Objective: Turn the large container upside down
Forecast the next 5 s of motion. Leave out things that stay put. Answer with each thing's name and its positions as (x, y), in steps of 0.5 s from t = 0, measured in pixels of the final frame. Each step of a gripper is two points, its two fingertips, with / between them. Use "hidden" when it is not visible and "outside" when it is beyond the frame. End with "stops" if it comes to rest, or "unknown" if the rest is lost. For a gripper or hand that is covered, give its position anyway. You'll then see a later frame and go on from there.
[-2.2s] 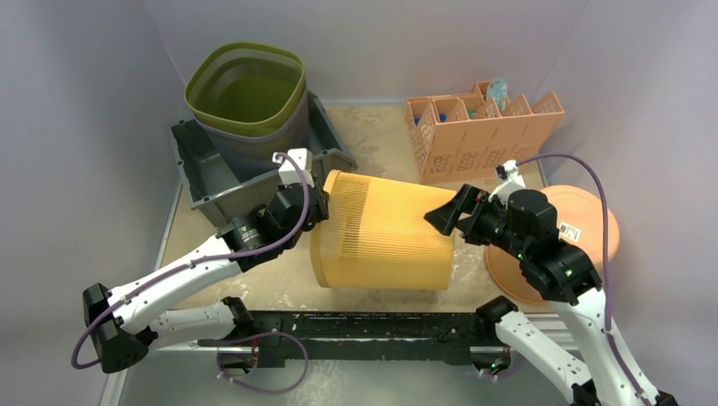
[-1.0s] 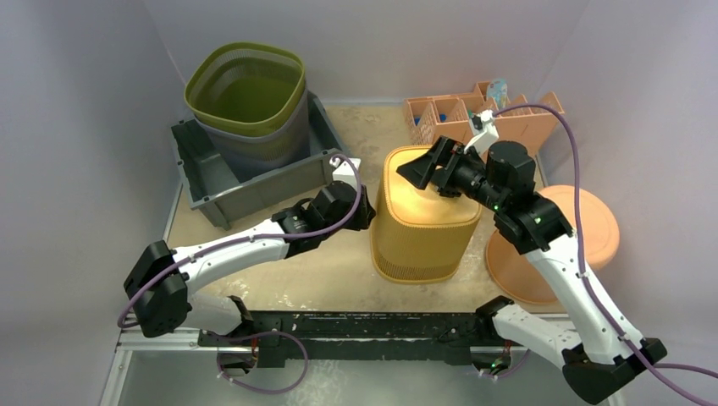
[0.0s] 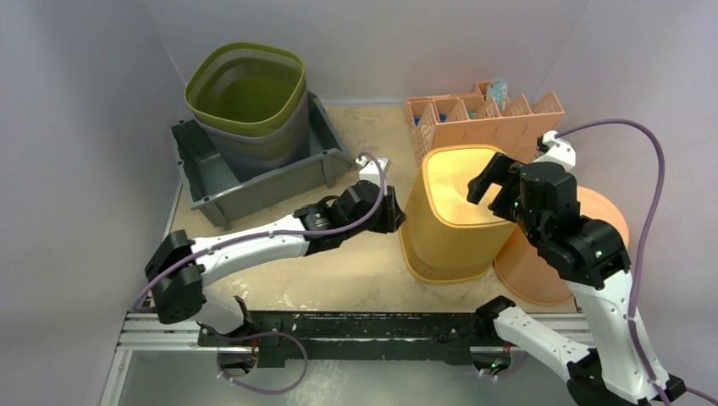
yellow ribbed bin: (458, 213) (459, 212) (465, 206) (474, 191) (478, 190) (478, 190) (478, 190) (481, 184) (484, 178) (478, 179) (466, 184)
peach round bucket: (560, 244) (560, 244) (561, 245) (569, 248) stops
left gripper: (405, 216)/(405, 220) (411, 262)/(410, 265) (430, 232)/(429, 235) (439, 208)/(439, 211) (434, 189)/(434, 192) (363, 158)/(363, 163) (332, 157)/(332, 162) (328, 162)/(328, 166) (326, 166)/(326, 170) stops
right gripper: (468, 199)/(491, 209) (475, 196)/(496, 207) (481, 197)/(503, 208) (482, 201)/(504, 212) (477, 204)/(499, 214) (452, 187)/(477, 196) (432, 189)/(458, 194) (431, 198)/(455, 202) (426, 204)/(448, 207) (417, 209)/(445, 214) (393, 210)/(430, 216)

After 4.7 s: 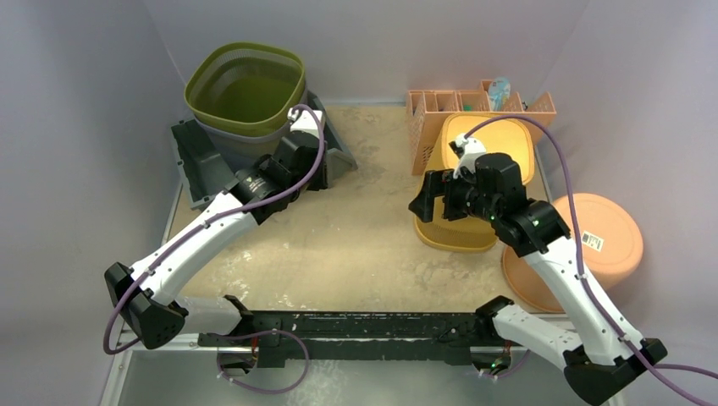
yellow ribbed bin: (473, 182) (460, 185) (485, 183) (486, 183) (487, 183) (496, 181) (488, 183) stops
left gripper: (326, 170)/(326, 175) (326, 170)/(326, 175) (325, 170)/(325, 175) (324, 174)/(324, 178) (322, 176)/(322, 180) (321, 177)/(321, 181) (319, 175)/(319, 180) (276, 92)/(290, 95) (283, 89)/(297, 92) (289, 88)/(298, 91) (273, 83)/(280, 87)
right gripper: (412, 211)/(444, 218) (379, 210)/(420, 214) (423, 214)/(445, 215) (398, 202)/(426, 203) (394, 191)/(416, 192) (406, 192)/(425, 194) (399, 195)/(420, 195) (385, 177)/(414, 181) (388, 176)/(419, 181) (389, 176)/(420, 181) (363, 135)/(396, 146)

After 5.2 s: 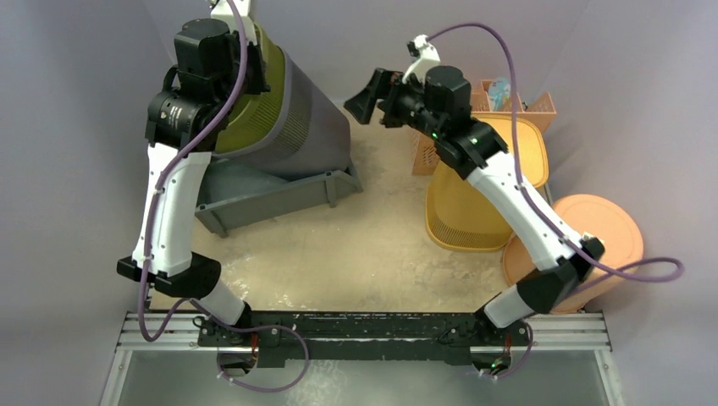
olive green ribbed bin: (254, 107) (233, 94) (196, 76) (176, 70) (166, 79) (207, 142) (338, 247) (427, 262) (421, 265) stops
gray ribbed bin: (273, 119) (270, 127) (270, 131) (269, 133) (259, 132) (253, 130) (257, 127) stops
left gripper: (263, 81)/(269, 85) (252, 79)/(260, 83) (198, 80)/(205, 82) (168, 78)/(175, 79) (120, 49)/(127, 48) (88, 28)/(98, 26) (159, 56)/(171, 55) (287, 122)/(294, 121) (321, 177)/(326, 179) (347, 210)/(350, 214) (355, 215)/(356, 219)
right gripper: (346, 108)/(381, 122) (306, 118)/(337, 130) (301, 126)/(323, 138) (303, 128)/(322, 141) (297, 121)/(318, 134) (311, 117)/(339, 133) (351, 136)/(390, 155) (380, 178)/(415, 189) (417, 209)/(452, 217) (444, 227)/(478, 238) (462, 229)/(492, 247)

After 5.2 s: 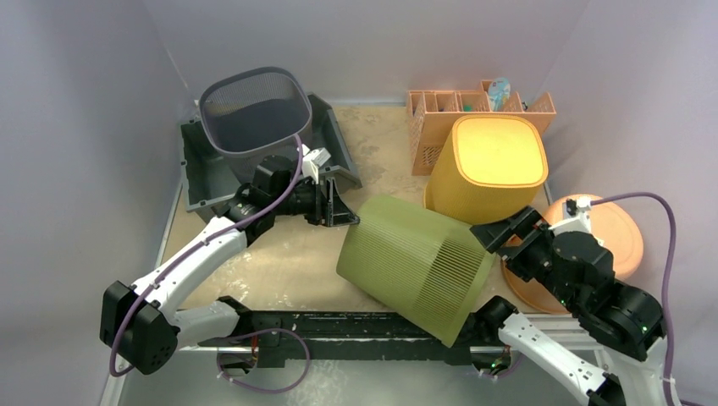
olive green ribbed bin: (418, 267) (419, 267) (403, 255) (365, 250) (349, 251) (351, 251) (351, 249) (345, 238) (336, 217) (357, 214) (379, 216)
left gripper: (359, 218)/(359, 222) (361, 217)/(361, 221) (350, 214)/(350, 219) (321, 211)/(320, 218) (307, 211)/(306, 219) (309, 211)/(307, 219) (306, 206)/(303, 212) (302, 189)/(300, 195) (315, 170)/(315, 175) (338, 176)/(338, 181) (351, 178)/(351, 183)
right gripper: (471, 230)/(499, 251) (469, 231)/(498, 257) (441, 233)/(466, 254) (398, 222)/(423, 237) (393, 226)/(417, 238) (404, 242)/(422, 249) (407, 247)/(418, 250) (405, 244)/(412, 247) (399, 246)/(407, 251) (407, 244)/(426, 255) (416, 232)/(448, 247)

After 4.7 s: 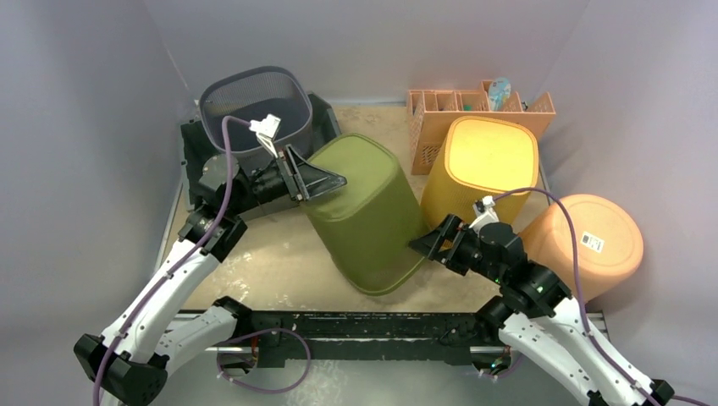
olive green ribbed bin: (365, 213) (378, 215) (376, 214) (378, 222) (401, 236) (430, 255) stops
left gripper: (346, 178)/(346, 183) (349, 171)/(349, 176) (346, 151)/(346, 156) (341, 176)/(341, 180) (359, 205)/(359, 210) (389, 224)/(389, 228) (391, 225)/(391, 230) (350, 203)/(352, 207) (301, 139)/(312, 139) (305, 116)/(320, 117) (303, 100)/(311, 102)
right gripper: (409, 243)/(432, 257) (415, 216)/(448, 234) (409, 168)/(448, 197) (420, 162)/(458, 195) (419, 160)/(456, 193) (421, 157)/(455, 190) (420, 155)/(453, 185) (420, 155)/(453, 183) (402, 156)/(434, 178) (419, 155)/(454, 185) (412, 156)/(446, 182)

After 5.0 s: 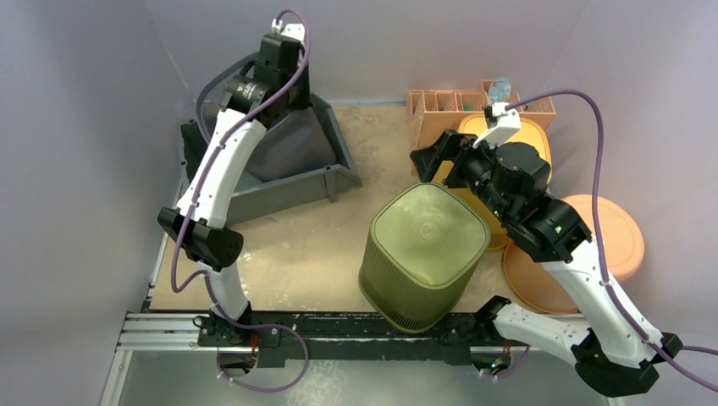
gray ribbed bin: (265, 118) (219, 96) (233, 127) (246, 134) (252, 137) (259, 139) (270, 146) (282, 181) (296, 196) (291, 210) (284, 219)
gray plastic crate: (267, 165) (267, 165) (267, 162) (266, 154) (265, 149) (264, 144) (264, 137) stops
left gripper: (303, 100)/(311, 102) (236, 83)/(245, 84) (246, 134)/(252, 138) (275, 155)/(280, 159) (277, 149)/(281, 153) (278, 142)/(283, 146) (290, 144)/(294, 148) (290, 161)/(295, 165) (282, 176)/(288, 178) (262, 197)/(271, 195) (241, 220)/(255, 210)
right gripper: (412, 156)/(445, 182) (406, 151)/(439, 178) (409, 151)/(441, 179) (409, 153)/(442, 181) (404, 155)/(437, 181) (399, 157)/(432, 181) (396, 158)/(429, 181) (398, 159)/(431, 183) (398, 159)/(432, 184) (375, 141)/(406, 156) (351, 155)/(374, 153)

